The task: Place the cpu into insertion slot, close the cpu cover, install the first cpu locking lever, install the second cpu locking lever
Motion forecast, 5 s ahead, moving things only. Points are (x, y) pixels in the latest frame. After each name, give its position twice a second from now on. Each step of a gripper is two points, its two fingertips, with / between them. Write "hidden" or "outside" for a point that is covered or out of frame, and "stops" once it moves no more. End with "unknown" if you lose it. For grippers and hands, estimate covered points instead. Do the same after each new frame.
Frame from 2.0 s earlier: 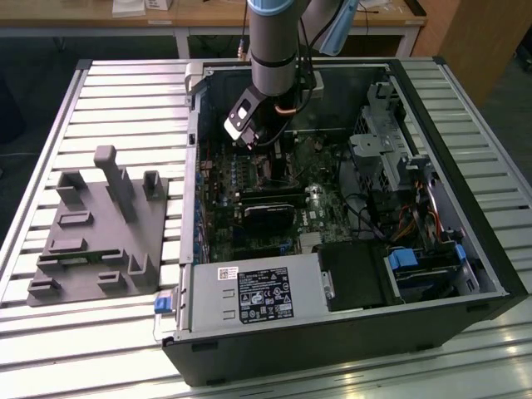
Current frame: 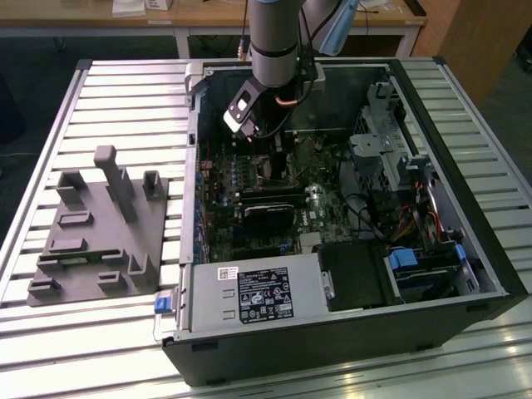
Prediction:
black robot gripper: (277, 177)/(275, 153) (276, 174)/(275, 157) (276, 171)/(275, 160) (275, 168)/(275, 164) stops

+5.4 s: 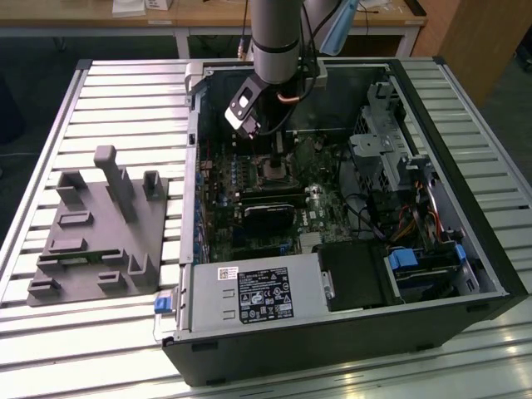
black robot gripper: (276, 166)/(276, 162) (276, 161)/(276, 157) (276, 156)/(276, 151) (277, 150)/(277, 146) (277, 147)/(277, 143) (277, 147)/(277, 142) (277, 145)/(277, 141) (277, 143)/(277, 139) (277, 142)/(277, 137) stops

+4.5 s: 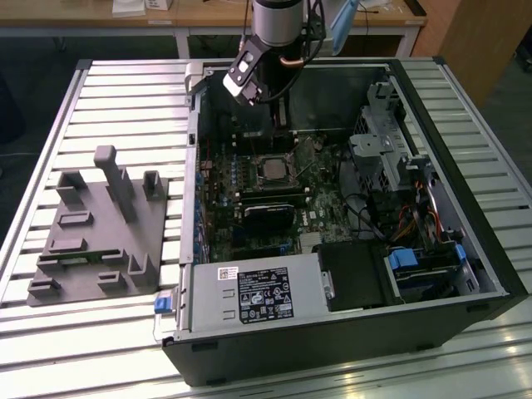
black robot gripper: (278, 140)/(278, 136) (278, 138)/(278, 134) (278, 137)/(278, 133) (282, 137)/(282, 133) (287, 137)/(287, 133) (292, 137)/(292, 133) (298, 137)/(298, 133) (303, 137)/(303, 132) (308, 136)/(308, 132) (313, 135)/(313, 131) (317, 135)/(317, 131)

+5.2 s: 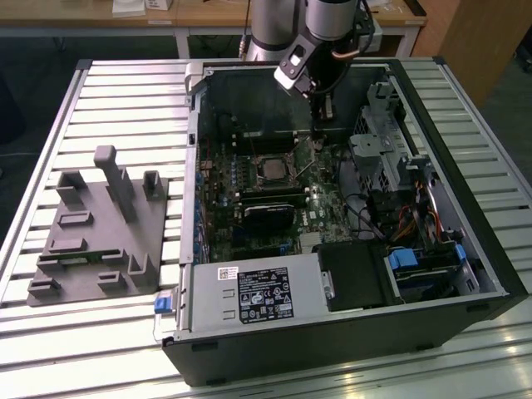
black robot gripper: (318, 135)/(318, 131) (323, 135)/(323, 131) (325, 138)/(325, 133) (325, 140)/(325, 136) (325, 143)/(325, 138) (325, 144)/(325, 140) (324, 146)/(324, 142) (323, 146)/(323, 142) (322, 146)/(322, 142) (319, 147)/(319, 143) (317, 147)/(317, 143)

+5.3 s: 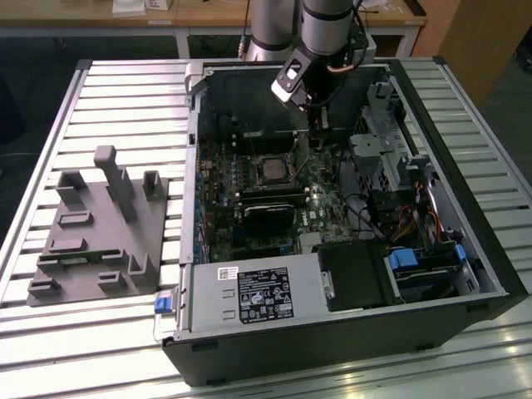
metal CPU socket cover: (298, 155) (296, 155) (294, 155) (292, 155) (290, 155) (282, 162) (275, 169) stops
black robot gripper: (315, 147)/(315, 143) (311, 147)/(311, 143) (308, 147)/(308, 143) (304, 147)/(304, 143) (300, 147)/(300, 143) (295, 147)/(295, 143) (291, 147)/(291, 143) (288, 149)/(288, 144) (287, 151)/(287, 147) stops

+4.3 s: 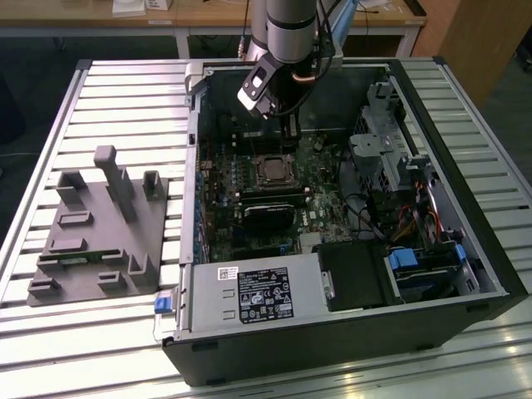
black robot gripper: (287, 153)/(287, 149) (286, 153)/(286, 149) (285, 154)/(285, 150) (285, 155)/(285, 151) (284, 157)/(284, 153) (282, 159)/(282, 155) (280, 162)/(280, 158) stops

